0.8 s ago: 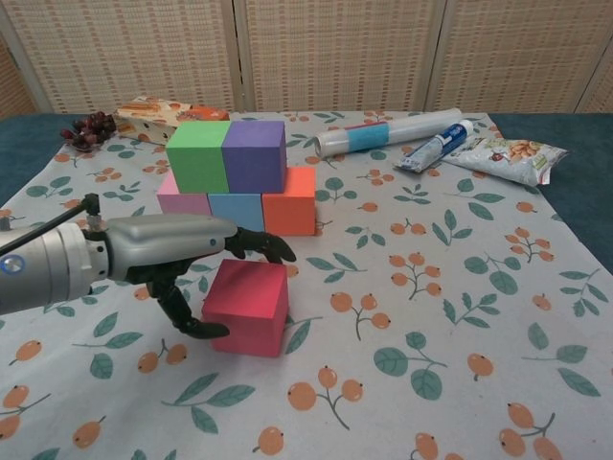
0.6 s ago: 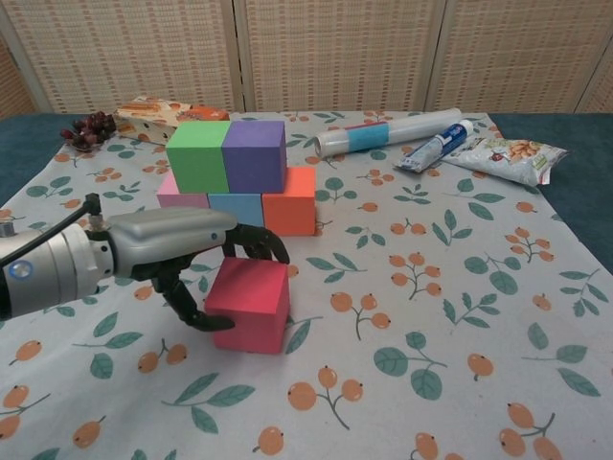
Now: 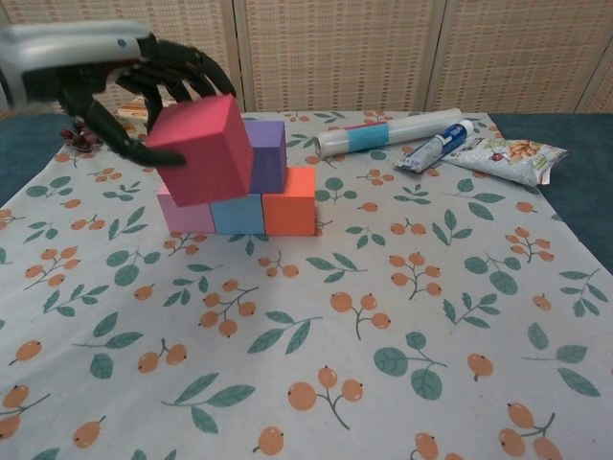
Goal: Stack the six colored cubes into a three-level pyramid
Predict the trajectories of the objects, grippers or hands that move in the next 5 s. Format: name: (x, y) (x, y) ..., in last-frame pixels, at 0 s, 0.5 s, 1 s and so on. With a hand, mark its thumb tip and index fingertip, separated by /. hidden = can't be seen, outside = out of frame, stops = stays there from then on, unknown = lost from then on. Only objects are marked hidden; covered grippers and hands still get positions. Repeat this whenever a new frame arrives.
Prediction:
red cube: (201, 149) (193, 76) (210, 85) (215, 95) (218, 103) stops
left robot hand: (184, 159)/(235, 97) (179, 75)/(216, 30) (199, 84)/(234, 43) (204, 94)/(241, 55) (206, 103)/(245, 65) (206, 107)/(245, 69) (205, 104)/(245, 67) (206, 104)/(247, 68) (207, 107)/(247, 70) (201, 100)/(248, 46) (123, 94)/(170, 27)

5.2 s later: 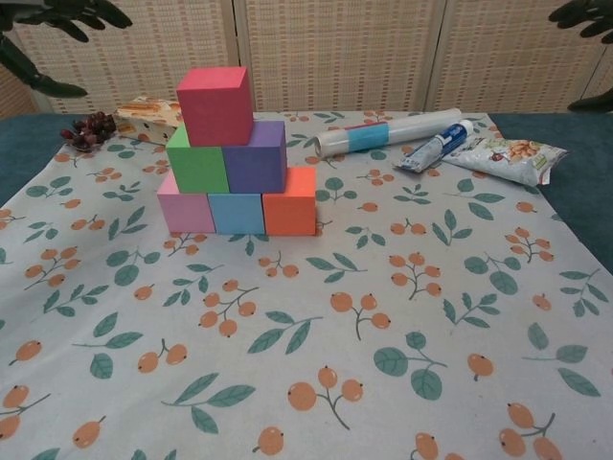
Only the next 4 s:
left robot hand: (86, 93)/(131, 23) (35, 196)/(88, 147) (106, 223)/(125, 190) (128, 233)/(146, 199) (139, 239)/(156, 205) (147, 243)/(162, 209) (136, 238)/(155, 203) (102, 207)/(124, 170) outside
right robot hand: (569, 107)/(549, 18) (436, 152)/(412, 77) (367, 163)/(351, 94) (337, 185)/(324, 117) (321, 190)/(309, 121) (312, 192)/(301, 123) (322, 188)/(308, 118) (315, 141)/(306, 66) (497, 91)/(522, 11)

